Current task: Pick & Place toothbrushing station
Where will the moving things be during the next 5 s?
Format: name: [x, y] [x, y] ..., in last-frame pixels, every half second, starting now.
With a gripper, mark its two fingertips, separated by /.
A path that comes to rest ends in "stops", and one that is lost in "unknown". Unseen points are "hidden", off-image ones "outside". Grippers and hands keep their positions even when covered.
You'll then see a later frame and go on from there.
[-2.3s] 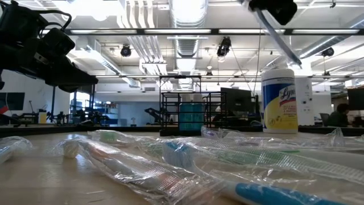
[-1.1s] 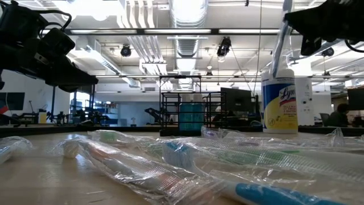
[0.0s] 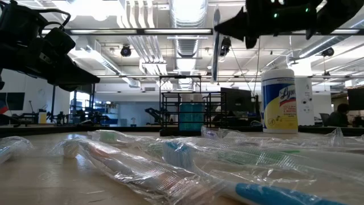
wrapped blue toothbrush: [216, 44] [214, 72] [211, 89] [211, 92] stops
robot's right gripper: [214, 29]/[214, 29] [210, 59]/[210, 59] [206, 80]/[206, 80] [205, 79]/[208, 80] [209, 62]/[214, 66] [236, 25]/[236, 33] [263, 58]/[262, 66] [273, 111]/[272, 114] [292, 145]/[287, 141] [279, 117]/[277, 116] [287, 138]/[284, 136]

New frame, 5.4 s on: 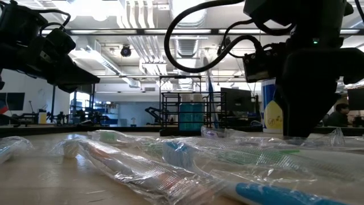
wrapped gray and white toothbrush: [278, 138] [280, 124] [246, 64] [187, 15] [163, 32] [157, 33] [157, 30] [154, 27] [141, 29] [117, 40] [114, 47]
robot's left gripper: [96, 84]/[96, 83] [96, 83]/[95, 83] [98, 50]/[97, 49] [109, 35]/[108, 33] [132, 31]/[126, 20] [150, 26]/[145, 13] [155, 15]/[149, 2] [153, 4]/[152, 3] [143, 4]/[142, 3] [111, 26]/[110, 25] [111, 38]/[111, 37]
robot's right gripper: [295, 154]/[291, 151] [289, 146]/[289, 146] [223, 45]/[223, 46] [168, 6]/[168, 6] [154, 31]/[154, 31] [150, 20]/[150, 21] [150, 21]/[150, 21] [150, 20]/[150, 20] [159, 10]/[162, 16] [211, 11]/[209, 18] outside

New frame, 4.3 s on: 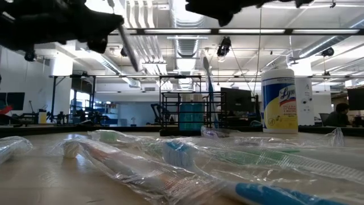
wrapped gray and white toothbrush: [123, 34] [107, 48] [124, 47] [159, 51] [171, 75] [174, 93] [174, 93] [176, 95] stops
robot's left gripper: [123, 18]/[122, 17] [107, 32]/[107, 31] [124, 33]/[124, 32] [162, 41]/[163, 40] [172, 63]/[172, 63] [176, 83]/[176, 82] [174, 82]/[176, 79] [158, 60]/[158, 54] [115, 53]/[114, 49] [101, 60]/[101, 60] [101, 61]/[101, 61]
robot's right gripper: [184, 0]/[185, 8] outside/[246, 2] [281, 6]/[281, 6] [279, 16]/[279, 16] [279, 15]/[279, 16] [279, 15]/[279, 16] [279, 15]/[279, 16] [279, 16]/[279, 16] [279, 15]/[279, 16] [278, 17]/[278, 17] [268, 39]/[268, 39]

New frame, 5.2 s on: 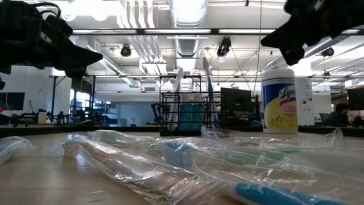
wrapped purple toothbrush: [270, 141] [270, 141] [267, 141] [267, 141] [261, 120] [250, 84] [238, 48] [224, 31] [208, 27] [192, 22] [186, 21]
robot's left gripper: [101, 62]/[101, 61] [101, 62]/[101, 62] [100, 65]/[99, 64] [99, 66]/[99, 66] [99, 67]/[98, 67] [99, 67]/[98, 67] [99, 47]/[99, 46] [113, 33]/[108, 26] [139, 6]/outside [168, 5]/outside outside
robot's right gripper: [260, 44]/[260, 44] [237, 67]/[237, 67] [238, 130]/[239, 130] [235, 154]/[242, 150] [249, 159]/[250, 157] [241, 126]/[242, 126] [221, 9]/[221, 10] outside [188, 1]/[188, 2] [179, 0]/[179, 1] [178, 3]/[178, 4]

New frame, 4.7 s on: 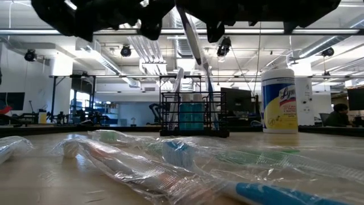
wrapped purple toothbrush: [185, 20] [186, 21] [181, 18] [170, 13] [164, 33] [169, 45] [171, 63] [172, 84] [171, 92] stops
robot's left gripper: outside outside outside outside [160, 12]/[160, 11] [169, 31]/[169, 31] [167, 43]/[167, 42] [173, 62]/[173, 62] [176, 76]/[176, 76] [167, 62]/[168, 58] [138, 41]/[136, 35]
robot's right gripper: [178, 3]/[177, 3] [178, 3]/[178, 4] [178, 3]/[178, 6] [184, 18]/[183, 32] [218, 15]/[216, 21] [249, 12]/[249, 13] [250, 10]/[250, 10] [250, 9]/[250, 9] [250, 10]/[250, 10] [250, 10]/[250, 11] [250, 13]/[250, 14]

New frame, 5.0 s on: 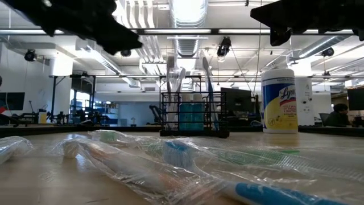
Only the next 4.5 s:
wrapped green toothbrush: [156, 142] [156, 142] [156, 142] [156, 142] [156, 142] [156, 142] [158, 142] [165, 115] [177, 71] [230, 0]
robot's left gripper: [138, 41]/[136, 35] [107, 43]/[106, 43] [101, 64]/[101, 63] [102, 59]/[101, 59] [102, 59]/[101, 58] [102, 59]/[101, 58] stops
robot's right gripper: [250, 13]/[250, 14] [250, 14]/[250, 14] [238, 31]/[237, 31] [191, 45]/[191, 45] [156, 86]/[158, 88] [136, 128]/[145, 130] [145, 157]/[154, 156] [151, 149]/[151, 149] [168, 66]/[168, 66] outside

